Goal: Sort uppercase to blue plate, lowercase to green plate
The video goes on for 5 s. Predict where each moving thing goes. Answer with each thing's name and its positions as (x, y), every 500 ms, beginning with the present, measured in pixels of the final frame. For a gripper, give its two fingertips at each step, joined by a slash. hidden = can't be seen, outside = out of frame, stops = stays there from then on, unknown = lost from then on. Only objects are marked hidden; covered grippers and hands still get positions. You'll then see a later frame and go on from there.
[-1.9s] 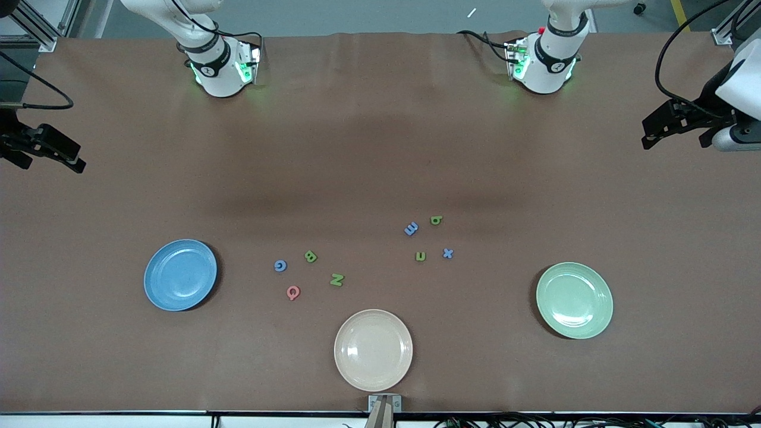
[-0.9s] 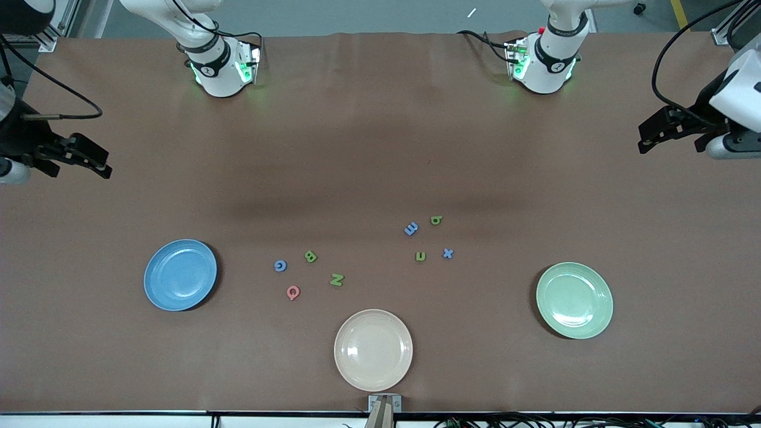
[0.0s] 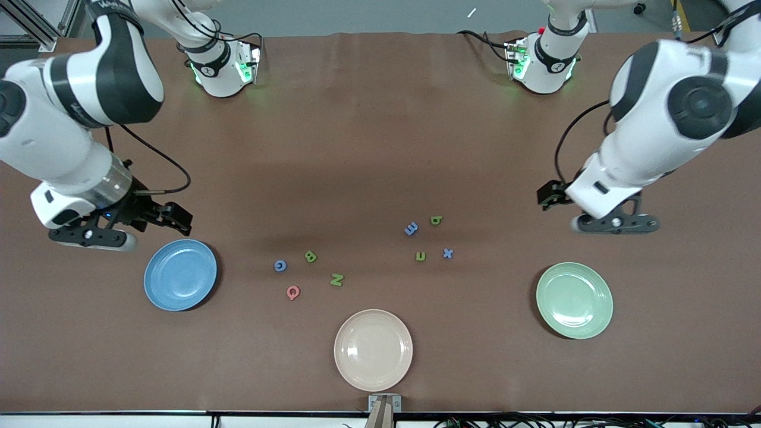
blue letter x: (448, 253) (448, 253) (448, 253) hidden hidden hidden hidden hidden (577, 290) hidden hidden
robot's left gripper: (544, 208)/(588, 209) (485, 241)/(521, 243) (452, 250)/(480, 250) (441, 252)/(465, 253) (442, 253)/(462, 254) (446, 254)/(455, 255) (477, 275)/(487, 275) (531, 289)/(541, 289) (574, 292)/(583, 291) (562, 289)/(593, 288) (510, 270)/(543, 266)
robot's right gripper: (147, 229)/(188, 232) (190, 240)/(228, 246) (243, 251)/(277, 258) (283, 261)/(312, 268) (300, 255)/(327, 259) (302, 255)/(324, 259) (303, 257)/(320, 259) (305, 259)/(316, 261) (256, 278)/(269, 280) (171, 288)/(185, 288) (155, 285)/(180, 283)

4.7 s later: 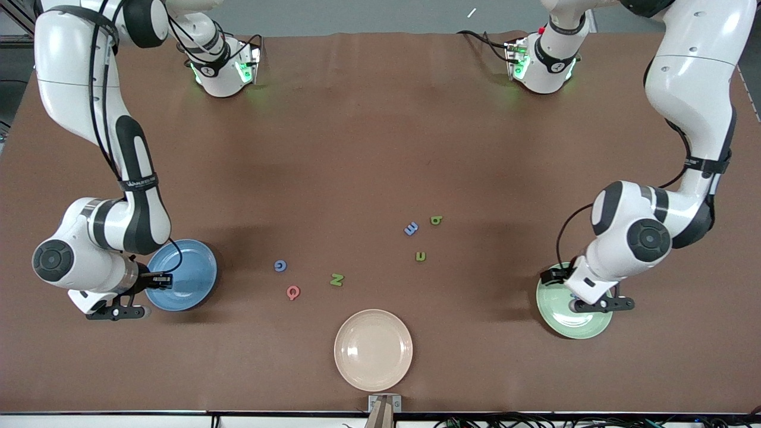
blue letter G: (281, 265) hidden hidden hidden hidden hidden hidden hidden hidden hidden (187, 282)
robot's left gripper: (549, 284)/(583, 282) (492, 262)/(524, 257) (445, 238)/(475, 233) (428, 230)/(453, 226) (426, 223)/(447, 219) (430, 219)/(447, 216) (434, 217)/(447, 215) (435, 218)/(447, 217) (437, 221)/(448, 219) (456, 245)/(468, 242) (504, 273)/(517, 271)
robot's right gripper: (157, 286)/(170, 286) (160, 284)/(192, 282) (231, 271)/(262, 274) (258, 267)/(288, 271) (267, 266)/(290, 268) (275, 267)/(286, 268) (252, 272)/(264, 273) (191, 279)/(204, 279) (170, 278)/(187, 277) (201, 281)/(233, 277) (258, 280)/(291, 277)

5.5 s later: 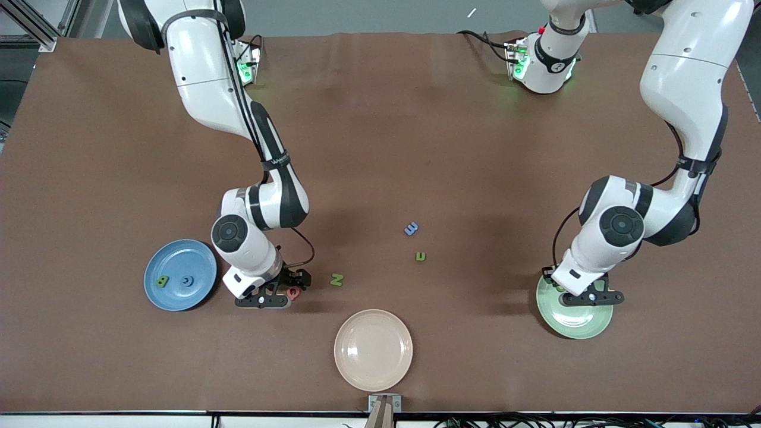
red letter Q: (293, 292) (293, 292) (293, 292) hidden hidden hidden hidden hidden (177, 295) hidden hidden
robot's left gripper: (554, 284)/(567, 283) (550, 287)/(571, 286) (530, 289)/(564, 288) (463, 273)/(495, 270) (422, 257)/(447, 258) (412, 256)/(433, 258) (412, 255)/(428, 256) (419, 260)/(428, 261) (467, 290)/(476, 289) (522, 295)/(531, 293) (560, 299)/(569, 297)
robot's right gripper: (273, 288)/(303, 287) (282, 295)/(307, 295) (285, 298)/(304, 298) (289, 299)/(298, 299) (293, 299)/(296, 299) (293, 295)/(295, 295) (249, 294)/(251, 294) (181, 298)/(184, 298) (170, 291)/(181, 289) (208, 290)/(242, 287) (287, 269)/(319, 273)

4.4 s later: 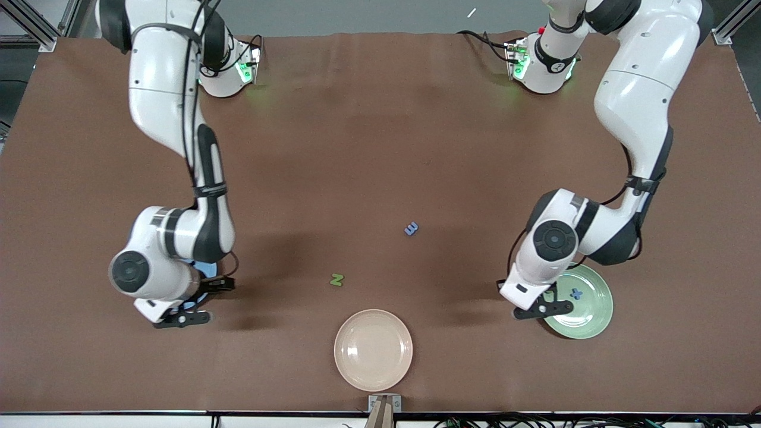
green letter N: (337, 279) (337, 279) (337, 279) (337, 279) (337, 279) (337, 279) hidden hidden hidden (175, 275) (175, 275)
robot's left gripper: (516, 294)/(526, 292) (559, 299)/(568, 297) (557, 302)/(566, 300) (553, 304)/(574, 301) (516, 298)/(549, 290) (456, 276)/(486, 263) (421, 253)/(445, 236) (406, 240)/(426, 223) (406, 235)/(421, 222) (408, 232)/(417, 224) (431, 256)/(440, 248)
robot's right gripper: (199, 291)/(231, 288) (282, 270)/(314, 273) (309, 269)/(339, 276) (316, 278)/(345, 284) (325, 278)/(344, 282) (330, 282)/(341, 284) (308, 282)/(320, 284) (233, 281)/(246, 281) (176, 277)/(188, 274) (160, 275)/(180, 269) (134, 289)/(169, 279)

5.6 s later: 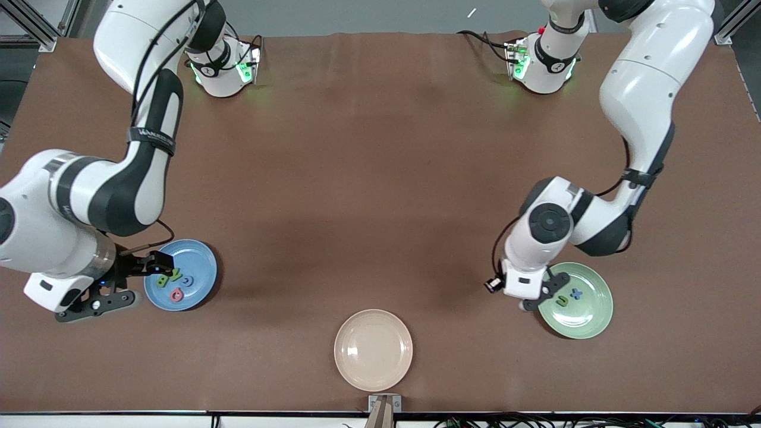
robot's left gripper: (494, 288)/(504, 280) (557, 301)/(570, 294) (579, 298)/(592, 293) (583, 304)/(597, 301) (581, 309)/(594, 306) (578, 314)/(606, 307) (583, 308)/(617, 302) (605, 299)/(643, 291) (609, 288)/(647, 279) (613, 272)/(655, 262) (618, 257)/(660, 245)
robot's right gripper: (128, 284)/(170, 273) (114, 275)/(157, 266) (125, 276)/(169, 266) (129, 277)/(172, 269) (141, 266)/(185, 261) (133, 242)/(177, 242) (92, 211)/(137, 212) (59, 192)/(105, 197) (32, 184)/(80, 187) (8, 178)/(58, 181) (5, 180)/(55, 183)

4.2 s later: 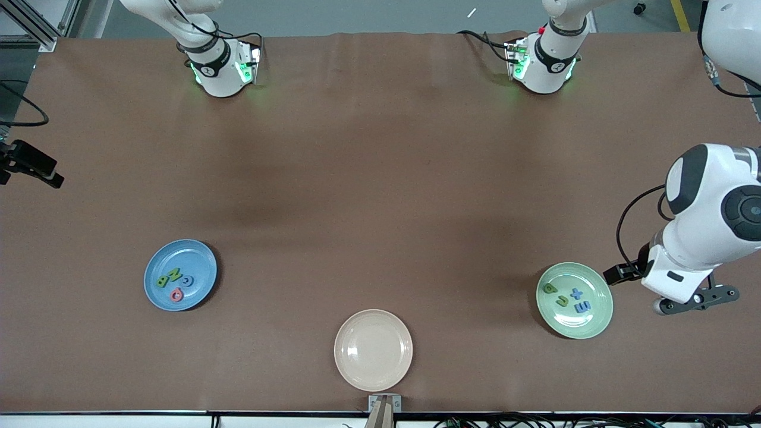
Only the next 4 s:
robot's left gripper: (613, 281)/(653, 271) (617, 265)/(659, 253) (619, 250)/(662, 238) (628, 233)/(674, 223) (633, 206)/(682, 197) (648, 173)/(698, 165) (648, 156)/(700, 149) (627, 142)/(678, 138) (633, 139)/(684, 135)
robot's right gripper: (11, 181)/(61, 184) (6, 179)/(56, 182) (7, 179)/(57, 182) (23, 163)/(72, 165) (28, 157)/(78, 157) stops

